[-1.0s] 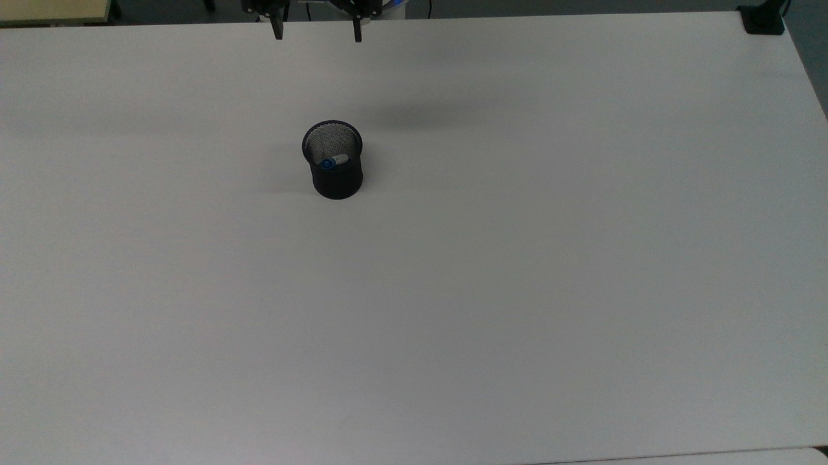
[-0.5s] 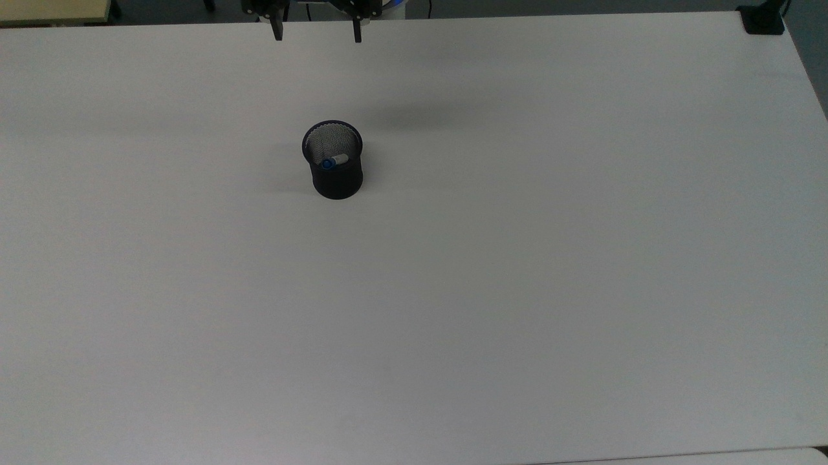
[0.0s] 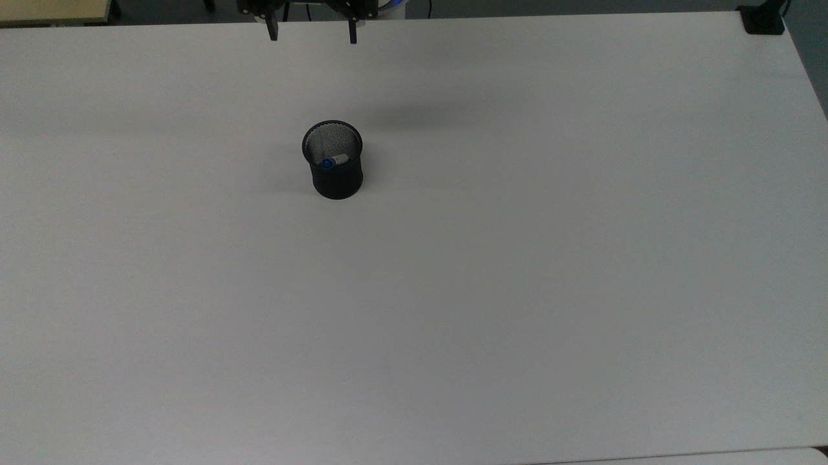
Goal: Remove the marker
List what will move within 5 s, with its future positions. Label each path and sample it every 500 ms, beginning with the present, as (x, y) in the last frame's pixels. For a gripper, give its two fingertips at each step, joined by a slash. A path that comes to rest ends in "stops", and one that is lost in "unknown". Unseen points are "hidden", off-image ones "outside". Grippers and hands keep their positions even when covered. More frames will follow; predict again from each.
white marker with blue cap: (335, 161) (335, 161) (335, 161) (335, 161) (335, 161) (333, 159) (329, 131) (354, 107) (433, 135) (464, 173) (463, 191)
gripper: (281, 40)/(352, 43) (239, 64)/(307, 70) (250, 111)/(312, 113) (300, 155)/(344, 155) (321, 165)/(344, 164) (331, 169)/(343, 169) (314, 141)/(328, 142) (352, 94)/(366, 94) (448, 132)/(461, 131) (462, 165)/(477, 164) (451, 174)/(480, 173)

